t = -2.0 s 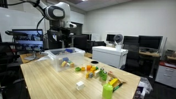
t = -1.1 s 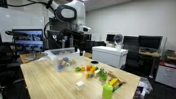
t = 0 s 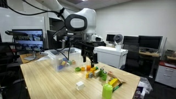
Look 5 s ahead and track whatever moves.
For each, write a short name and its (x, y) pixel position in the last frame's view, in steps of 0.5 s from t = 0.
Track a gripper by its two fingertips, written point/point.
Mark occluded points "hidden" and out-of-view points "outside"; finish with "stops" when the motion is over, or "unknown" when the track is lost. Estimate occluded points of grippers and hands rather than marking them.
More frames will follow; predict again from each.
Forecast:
yellow and gray block: (90, 75) (90, 75) (90, 75) (90, 74) (90, 73) (88, 54) (74, 47) (71, 62) (73, 63) stops
gripper: (92, 67)/(85, 62) (96, 74)/(88, 69) (96, 77)/(89, 73) (94, 74)/(92, 73) (94, 73)/(93, 72) (94, 52)/(93, 52) (79, 44)/(78, 44) (74, 47)/(71, 46) (93, 46)/(83, 45) (105, 61)/(93, 60) (108, 74)/(97, 73)

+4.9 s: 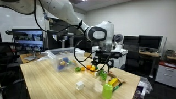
green wheeled toy block: (103, 74) (103, 74) (103, 75) (100, 72) (94, 56) (80, 52) (67, 64) stops
gripper: (108, 72)/(96, 70) (108, 75)/(100, 74) (105, 72)/(101, 71) (104, 72)/(100, 71) (98, 53)/(95, 53) (80, 44)/(77, 44) (73, 45)/(68, 44) (89, 48)/(84, 46) (91, 64)/(85, 60) (87, 80)/(80, 73) (85, 88)/(78, 81)

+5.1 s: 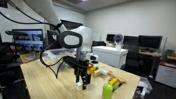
white square block: (80, 85) (82, 73) (84, 61) (85, 50) (73, 48) (72, 62) (75, 63) stops
gripper: (84, 89)/(78, 83) (82, 90)/(79, 87) (87, 67)/(85, 66) (88, 51)/(85, 50) (74, 48)/(71, 48) (70, 52)/(65, 50) (78, 48)/(72, 45) (85, 58)/(78, 55) (81, 64)/(74, 62) (79, 69)/(73, 66) (80, 70)/(73, 67)

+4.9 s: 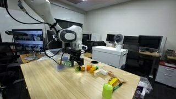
lime green block: (78, 69) (78, 69) (79, 69) (81, 58) (79, 46) (75, 52) (71, 57) (68, 60) stops
gripper: (79, 70)/(73, 67) (81, 70)/(75, 68) (80, 71)/(78, 70) (83, 59)/(81, 59) (81, 48)/(78, 47) (75, 50)/(71, 49) (84, 49)/(77, 48) (89, 60)/(83, 58) (88, 68)/(82, 65) (90, 69)/(83, 67) (91, 69)/(83, 68)

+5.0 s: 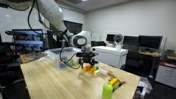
small amber block: (85, 69) (86, 69) (87, 65) (85, 51) (73, 51) (76, 60) stops
gripper: (91, 69)/(83, 68) (89, 71)/(85, 70) (89, 68)/(86, 68) (87, 52)/(84, 52) (76, 44)/(73, 44) (83, 42)/(74, 42) (97, 53)/(89, 52) (100, 61)/(93, 59) (98, 68)/(91, 65) (97, 71)/(91, 68) (99, 75)/(92, 72)

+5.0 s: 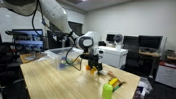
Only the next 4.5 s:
yellow stepped block: (94, 70) (95, 67) (89, 50) (80, 55) (71, 59) (65, 62) stops
cream rectangular block: (97, 73) (98, 69) (91, 51) (81, 55) (70, 59) (63, 61) stops
gripper: (99, 75)/(92, 72) (99, 72)/(94, 70) (93, 53)/(88, 52) (73, 47)/(68, 46) (64, 47)/(55, 45) (81, 47)/(73, 45) (101, 60)/(92, 58) (114, 75)/(104, 71) (114, 92)/(103, 84) (114, 98)/(104, 89)

